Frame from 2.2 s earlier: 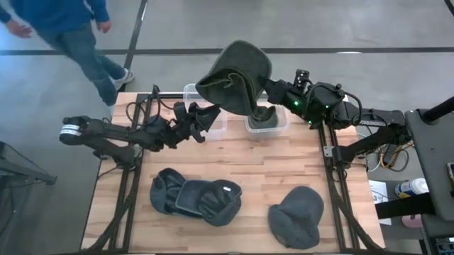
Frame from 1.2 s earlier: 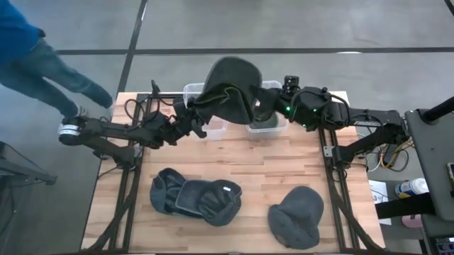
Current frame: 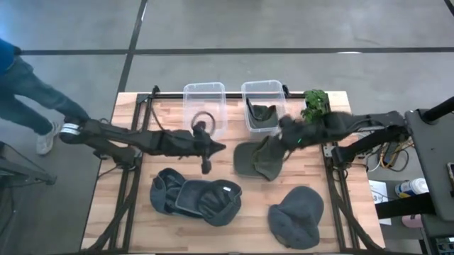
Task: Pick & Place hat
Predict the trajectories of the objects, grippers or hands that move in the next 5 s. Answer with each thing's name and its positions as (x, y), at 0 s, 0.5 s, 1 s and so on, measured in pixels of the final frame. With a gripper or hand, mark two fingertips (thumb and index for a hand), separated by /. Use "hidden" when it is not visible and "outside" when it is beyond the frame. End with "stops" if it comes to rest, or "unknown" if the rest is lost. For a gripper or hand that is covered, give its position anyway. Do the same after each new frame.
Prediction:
olive green cap: (260, 158) (259, 158) (257, 158) (255, 159) (254, 160) (254, 159) (252, 159) (251, 160) (249, 160) (252, 162) (259, 169)
navy cap with white tag: (210, 202) (210, 202) (210, 202) (210, 202) (210, 202) (209, 204) (206, 212) stops
robot's left gripper: (225, 146)/(225, 146) (235, 163)/(235, 163) (236, 170)/(236, 170) (241, 178)/(241, 178) (253, 175)/(253, 175) (237, 162)/(237, 162) (244, 182)/(244, 182) (246, 167)/(246, 167) (228, 156)/(228, 156) (230, 158)/(230, 158) (235, 179)/(235, 179)
robot's right gripper: (268, 147)/(271, 146) (254, 182)/(258, 183) (248, 187)/(253, 189) (252, 176)/(256, 179) (259, 180)/(263, 182) (257, 182)/(261, 185) (257, 178)/(261, 180) (263, 181)/(267, 183) (253, 186)/(258, 188) (252, 186)/(257, 188) (258, 192)/(263, 194)

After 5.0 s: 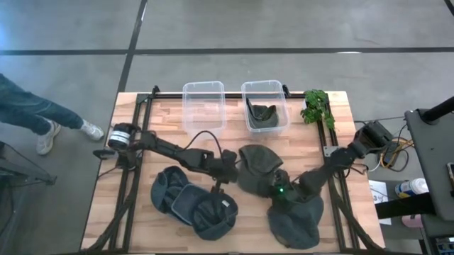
olive green cap: (259, 169) (259, 169) (259, 169) (255, 169) (268, 139) (275, 112) (270, 102) (265, 106) (263, 111) (265, 116) (266, 119)
clear plastic bin: (265, 108) (265, 108) (265, 108) (265, 108) (265, 108) (265, 108) (265, 108) (262, 109) (260, 111) (262, 115) (264, 118)
hand on the right: outside outside outside outside outside outside outside (28, 69)/(32, 68) (60, 84)/(67, 86) (44, 136)/(50, 139) (31, 177)/(37, 181)
robot's left gripper: (235, 179)/(235, 179) (235, 179)/(235, 179) (237, 183)/(237, 183) (239, 174)/(239, 174) (229, 153)/(229, 153) (216, 140)/(216, 140) (211, 143)/(211, 143) (210, 126)/(210, 126) stops
robot's right gripper: (258, 192)/(263, 194) (266, 191)/(272, 192) (262, 187)/(268, 188) (263, 186)/(264, 186) (272, 172)/(273, 172) (289, 125)/(289, 125) (285, 114)/(286, 114) (278, 113)/(279, 113) (279, 121)/(280, 121) (281, 124)/(282, 124) (281, 121)/(286, 122)

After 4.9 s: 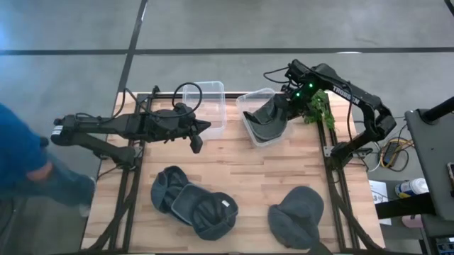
robot's left gripper: (210, 124)/(210, 124) (210, 124)/(210, 124) (210, 124)/(210, 124) (210, 124)/(210, 124) (210, 124)/(210, 124) (204, 128)/(204, 128) (188, 144)/(188, 144) (188, 153)/(188, 153) (189, 153)/(189, 153) (192, 153)/(192, 153) (193, 153)/(193, 153)
robot's right gripper: (280, 120)/(283, 121) (284, 105)/(290, 104) (264, 107)/(267, 106) (267, 118)/(267, 118) (267, 115)/(267, 115) (271, 98)/(271, 98) (266, 143)/(266, 143) (282, 178)/(282, 178) (297, 196)/(299, 195) (308, 191)/(311, 186) (312, 188)/(316, 183)

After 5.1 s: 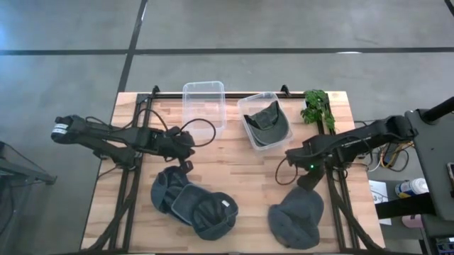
navy blue cap: (297, 218) (295, 220) (293, 222) (291, 224) (291, 227) (261, 215) (236, 151) (246, 136) (225, 159) (221, 156) (218, 153)
navy cap with white tag: (206, 212) (206, 212) (206, 212) (206, 212) (206, 212) (205, 212) (206, 193) stops
robot's left gripper: (194, 153)/(194, 153) (195, 153)/(195, 153) (196, 152)/(196, 152) (196, 151)/(196, 151) (196, 150)/(196, 150) (197, 149)/(197, 149) (204, 144)/(204, 144) (206, 128)/(206, 128) (221, 155)/(221, 155) (225, 175)/(225, 175) (206, 135)/(206, 135)
robot's right gripper: (313, 188)/(317, 183) (310, 192)/(314, 187) (306, 197)/(308, 194) (299, 197)/(300, 195) (300, 200)/(300, 199) (278, 190)/(278, 190) (264, 149)/(264, 148) (266, 149)/(266, 149) (250, 170)/(250, 170) (241, 176)/(241, 176) (243, 178)/(243, 178)

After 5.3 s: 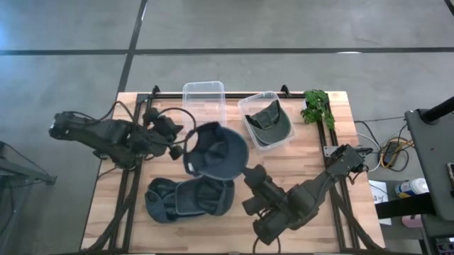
navy blue cap: (216, 151) (211, 140) (215, 122) (216, 119) (211, 135) (207, 150) (214, 152) (212, 158) (208, 163) (204, 163) (204, 161)
robot's left gripper: (183, 127)/(183, 127) (167, 116)/(167, 116) (178, 123)/(178, 123) (193, 120)/(193, 120) (194, 125)/(194, 125) (204, 150)/(204, 150) (188, 145)/(188, 145) (187, 158)/(187, 158) (199, 164)/(199, 164) (213, 158)/(213, 158) (216, 158)/(216, 158)
robot's right gripper: (242, 167)/(242, 167) (243, 149)/(243, 149) (245, 140)/(245, 140) (234, 160)/(234, 160) (240, 164)/(240, 164) (238, 159)/(238, 159) (243, 160)/(243, 160) (233, 171)/(232, 171) (231, 171)/(231, 171) (222, 171)/(221, 171) (222, 171)/(222, 170)

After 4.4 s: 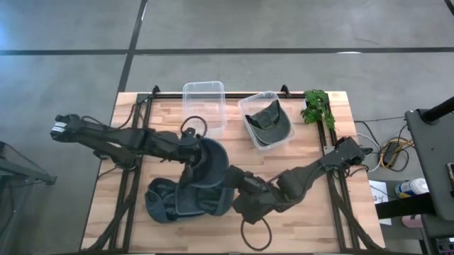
navy blue cap: (204, 164) (204, 162) (201, 159) (200, 155) (199, 151) (199, 147) (201, 135) (209, 104) (207, 104) (211, 114) (209, 117)
robot's left gripper: (211, 159)/(211, 159) (218, 159)/(218, 159) (200, 153)/(200, 153) (183, 152)/(183, 152) (203, 158)/(203, 158) (194, 147)/(194, 147) (185, 131)/(185, 131) (165, 119)/(165, 119) (167, 131)/(167, 131) (172, 129)/(172, 129) (175, 130)/(175, 130)
robot's right gripper: (226, 171)/(225, 171) (222, 170)/(222, 170) (221, 169)/(221, 169) (220, 164)/(220, 164) (216, 161)/(216, 161) (216, 159)/(216, 159) (217, 149)/(217, 149) (219, 118)/(219, 117) (216, 117)/(216, 117) (220, 125)/(220, 125) (212, 130)/(212, 123)

